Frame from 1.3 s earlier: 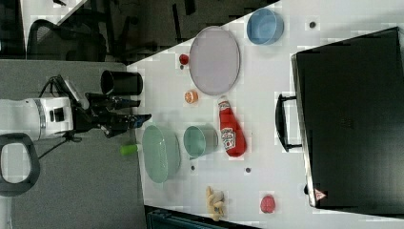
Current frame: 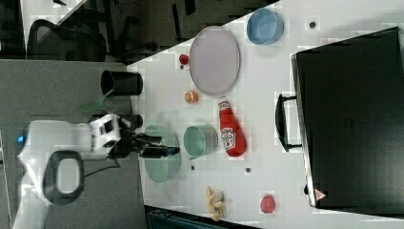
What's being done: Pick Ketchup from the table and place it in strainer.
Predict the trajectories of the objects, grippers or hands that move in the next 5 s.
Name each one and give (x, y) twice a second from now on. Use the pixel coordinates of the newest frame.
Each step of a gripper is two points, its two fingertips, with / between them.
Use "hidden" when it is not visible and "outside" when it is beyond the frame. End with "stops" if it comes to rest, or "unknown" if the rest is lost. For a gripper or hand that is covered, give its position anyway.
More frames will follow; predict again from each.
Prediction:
red ketchup bottle: (231, 130) (231, 130) (231, 130) (232, 129) (233, 129) (215, 128) (189, 126) (154, 139) (134, 149) (148, 153) (162, 156)
black robot gripper: (162, 139)/(179, 151) (184, 136)/(196, 140) (201, 135)/(211, 137) (213, 136)/(224, 138) (226, 137)/(238, 139) (212, 138)/(225, 139) (186, 137)/(199, 138) (152, 151)/(163, 151) (131, 162)/(141, 161) (144, 164)/(151, 164) (154, 164)/(160, 166)

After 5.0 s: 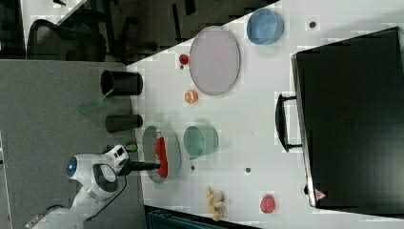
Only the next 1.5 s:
black robot gripper: (155, 165)/(160, 166) (149, 151)/(159, 160) (143, 136)/(157, 154) (138, 123)/(155, 149)

